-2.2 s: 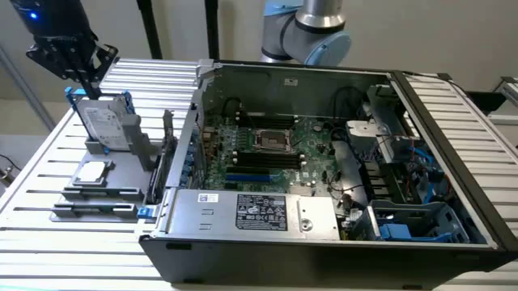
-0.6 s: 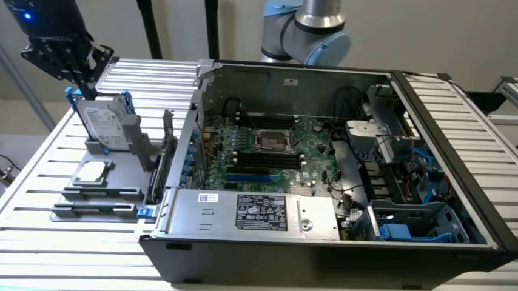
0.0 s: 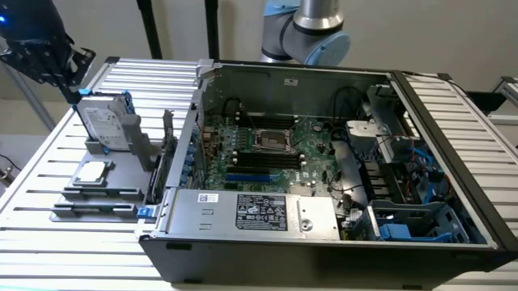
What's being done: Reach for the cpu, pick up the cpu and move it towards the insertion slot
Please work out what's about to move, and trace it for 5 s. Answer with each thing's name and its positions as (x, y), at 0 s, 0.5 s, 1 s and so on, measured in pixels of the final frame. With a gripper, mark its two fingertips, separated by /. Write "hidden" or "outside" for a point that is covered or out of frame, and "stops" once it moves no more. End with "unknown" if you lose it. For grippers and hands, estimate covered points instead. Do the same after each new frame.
gripper: (77, 100)/(77, 100) (65, 105)/(65, 105) (59, 108)/(59, 108) (59, 109)/(58, 109) (65, 110)/(51, 109) (73, 110)/(43, 109) (78, 113)/(42, 112) (80, 117)/(44, 116) (82, 122)/(47, 120) (84, 126)/(49, 125) (85, 131)/(51, 130)

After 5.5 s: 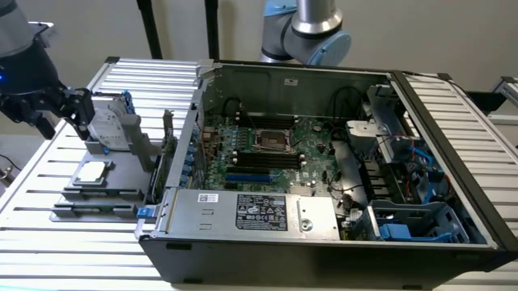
gripper: (86, 137)/(52, 136) (86, 143)/(53, 143) (91, 148)/(58, 147) (95, 151)/(63, 151) (97, 154)/(65, 154) (99, 157)/(67, 157) (101, 160)/(69, 160) (104, 163)/(69, 162) (106, 164)/(71, 164) stops

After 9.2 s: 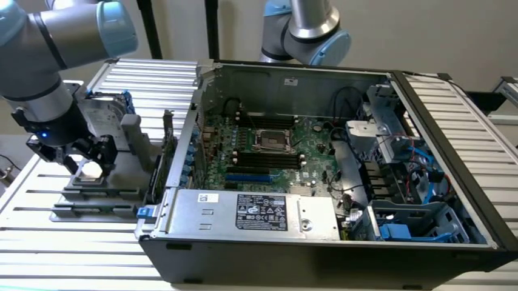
silver square CPU: (91, 171) (91, 171) (91, 171) (91, 171) (91, 170) (87, 165) (83, 160) (79, 154) (74, 146) (72, 138) (76, 130)
gripper: (108, 171)/(75, 171) (108, 172)/(76, 171) (108, 172)/(76, 171) (107, 172)/(79, 172) (104, 172)/(81, 172) (103, 169)/(79, 169) (99, 162)/(74, 162) (95, 156)/(69, 155) (91, 149)/(64, 148) (89, 142)/(61, 141) (94, 133)/(65, 132)

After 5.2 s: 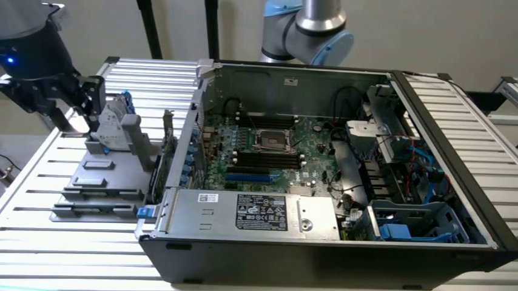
silver square CPU: (78, 126) (84, 116) (91, 105) (99, 95) (110, 88) (122, 82) (137, 80) (152, 78) (168, 78) (184, 78) (200, 78)
gripper: (96, 129)/(67, 129) (103, 120)/(72, 119) (111, 110)/(80, 109) (122, 100)/(89, 99) (134, 92)/(101, 91) (148, 87)/(115, 86) (162, 85)/(129, 83) (177, 83)/(144, 81) (193, 83)/(160, 81) (209, 84)/(176, 82) (224, 85)/(193, 83)

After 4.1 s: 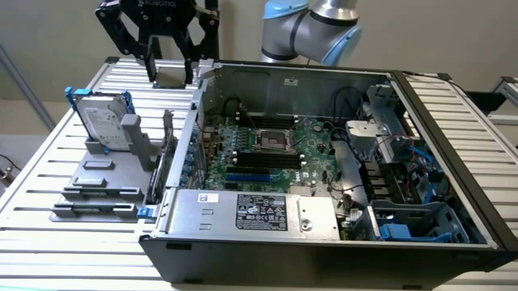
silver square CPU: (171, 78) (187, 78) (203, 78) (219, 79) (234, 79) (244, 77) (255, 75) (265, 74) (270, 71) (274, 70) (278, 72)
gripper: (196, 83)/(164, 81) (212, 84)/(180, 82) (227, 85)/(196, 83) (243, 86)/(212, 84) (258, 88)/(227, 86) (271, 88)/(242, 86) (279, 84)/(251, 83) (284, 80)/(257, 78) (287, 76)/(262, 74) (291, 75)/(266, 73) (294, 77)/(270, 75)

